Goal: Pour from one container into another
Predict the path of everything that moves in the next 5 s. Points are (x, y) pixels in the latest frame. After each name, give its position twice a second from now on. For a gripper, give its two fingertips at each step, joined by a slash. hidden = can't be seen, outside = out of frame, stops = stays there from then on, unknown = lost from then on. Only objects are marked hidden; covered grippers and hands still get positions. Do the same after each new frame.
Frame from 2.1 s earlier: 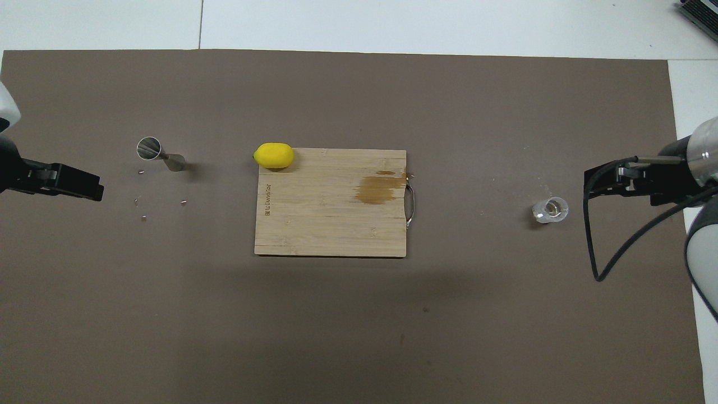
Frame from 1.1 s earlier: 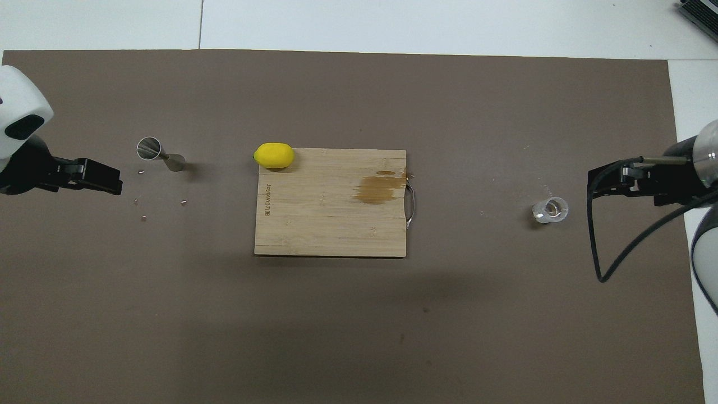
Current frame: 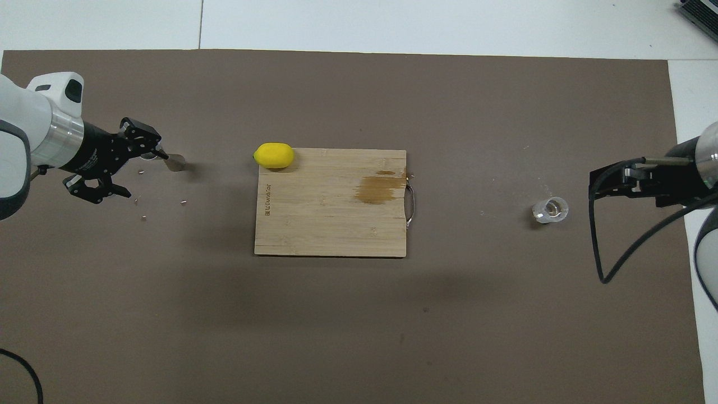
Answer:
steel jigger: (160, 155) (160, 155) (160, 155) (160, 155) (160, 155) (160, 155) (160, 155) (160, 155) (163, 154) (181, 151) (202, 148)
robot's left gripper: (161, 155)/(127, 190) (127, 147)/(112, 194) (88, 128)/(99, 176) (103, 143)/(121, 183) (117, 147)/(136, 184) (133, 142)/(154, 177) (132, 138)/(156, 171) (136, 135)/(161, 166) (143, 137)/(162, 161) (152, 140)/(165, 157) (194, 131)/(205, 151)
robot's right gripper: (658, 199)/(594, 192) (659, 198)/(596, 189) (686, 189)/(630, 166) (685, 196)/(642, 155) (675, 210)/(653, 160) (659, 223)/(649, 170) (636, 227)/(628, 180) (616, 229)/(608, 187) (611, 235)/(603, 193) (609, 235)/(601, 194) (598, 232)/(591, 192)

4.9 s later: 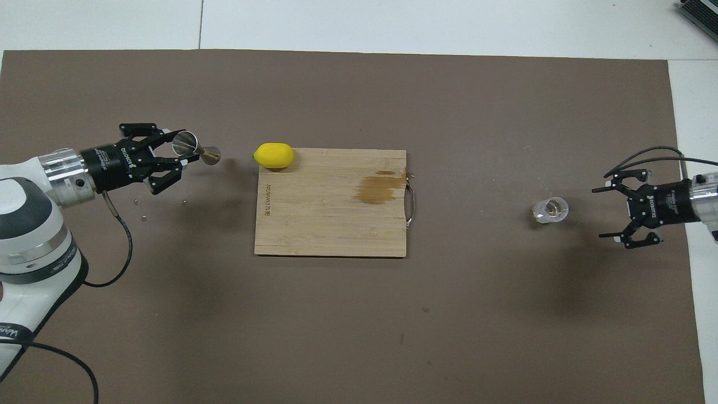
steel jigger: (195, 148) (238, 151) (302, 167) (356, 177) (372, 169) stops
small clear glass: (550, 210) (550, 210) (550, 210) (550, 210) (550, 210) (550, 210) (550, 210) (550, 210) (551, 207) (522, 179) (498, 163)
robot's left gripper: (183, 133)/(194, 152) (251, 134)/(261, 156) (326, 150)/(340, 171) (352, 161)/(367, 179) (370, 155)/(385, 172) (372, 156)/(386, 173) (371, 155)/(385, 173) (370, 154)/(385, 173) (363, 147)/(390, 182) (368, 139)/(395, 177) (342, 129)/(355, 175)
robot's right gripper: (601, 233)/(594, 192) (584, 228)/(577, 189) (568, 230)/(560, 192) (560, 233)/(554, 195) (558, 232)/(553, 195) (553, 232)/(547, 195) (548, 230)/(543, 195) (542, 222)/(540, 201) (543, 215)/(541, 194) (513, 191)/(512, 169) (478, 175)/(478, 153)

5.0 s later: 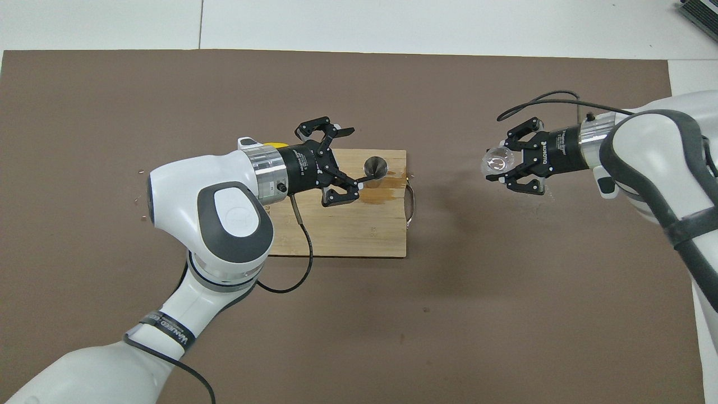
small clear glass: (496, 162) (449, 151) (412, 150) (397, 158) (391, 164) (388, 167) (387, 169) (392, 164) (392, 161) (399, 150) (427, 144)
robot's left gripper: (339, 128)/(350, 175) (284, 123)/(277, 170) (223, 133)/(193, 166) (159, 171)/(111, 172) (114, 190)/(56, 186) (95, 193)/(34, 189) (94, 192)/(32, 188) (87, 188)/(23, 185) (91, 197)/(27, 196) (91, 190)/(27, 189) (94, 194)/(31, 194)
robot's right gripper: (475, 175)/(475, 152) (442, 168)/(443, 145) (408, 167)/(409, 143) (402, 172)/(402, 149) (401, 174)/(398, 151) (399, 176)/(394, 153) (401, 175)/(395, 153) (403, 173)/(397, 150) (400, 173)/(396, 149) (402, 166)/(400, 142) (420, 158)/(420, 135)

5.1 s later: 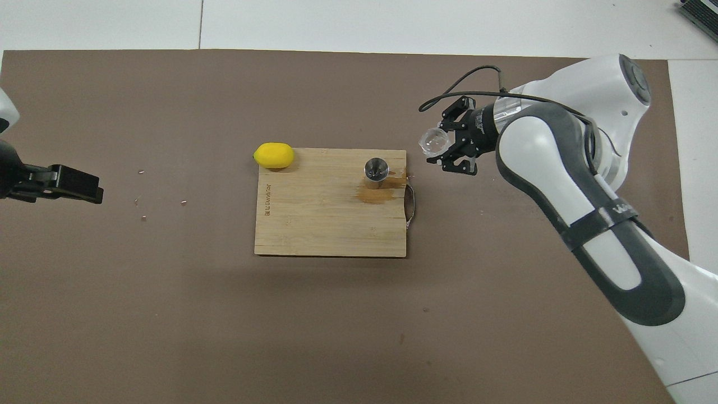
small clear glass: (434, 143) (486, 168) (517, 194) (535, 204) (543, 206) stops
robot's right gripper: (429, 159)/(430, 137) (479, 183)/(478, 161) (511, 207)/(509, 186) (528, 215)/(526, 195) (535, 218)/(533, 196) (548, 227)/(544, 189) (583, 227)/(571, 188) (577, 227)/(544, 202) (560, 215)/(517, 201) (621, 204)/(566, 188) (658, 204)/(596, 188)

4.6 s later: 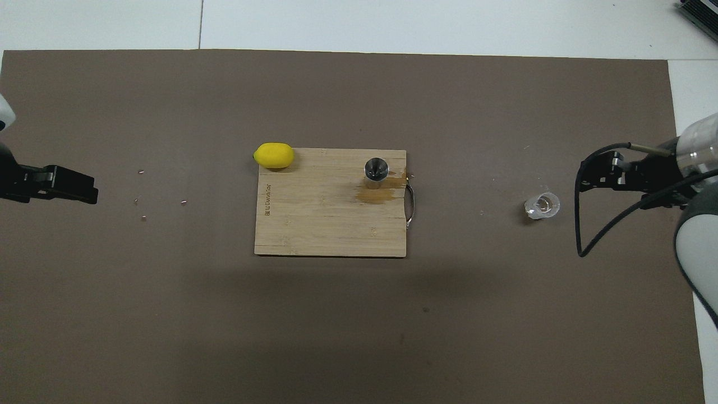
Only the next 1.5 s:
robot's right gripper: (641, 201)/(582, 185) (657, 205)/(595, 191) stops

